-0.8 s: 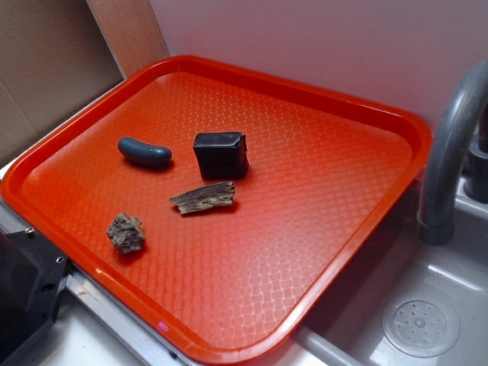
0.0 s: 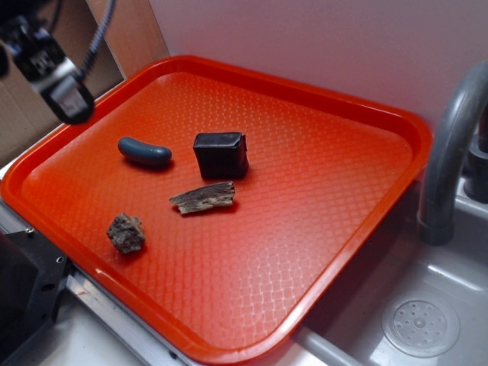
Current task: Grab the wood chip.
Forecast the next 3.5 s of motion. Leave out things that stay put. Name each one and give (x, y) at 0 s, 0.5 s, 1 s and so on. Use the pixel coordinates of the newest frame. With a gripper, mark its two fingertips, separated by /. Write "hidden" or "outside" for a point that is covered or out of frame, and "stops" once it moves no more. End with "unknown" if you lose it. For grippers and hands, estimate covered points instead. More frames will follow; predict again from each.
wood chip: (204, 198) (204, 198) (204, 198) (204, 194) (188, 199) (168, 206) (149, 213) (78, 111)
black box: (221, 155) (221, 155) (221, 155) (221, 155) (232, 152) (245, 147) (258, 143) (258, 143)
rough brown rock: (126, 233) (126, 233) (126, 233) (126, 233) (122, 234) (117, 236) (113, 237) (103, 231)
robot's right gripper: (84, 77)/(102, 98) (157, 150)/(172, 186) (201, 181)/(216, 220) (202, 182)/(217, 220) (245, 187)/(260, 227) (254, 195)/(263, 218) (211, 185)/(218, 204) (113, 58)/(129, 62)

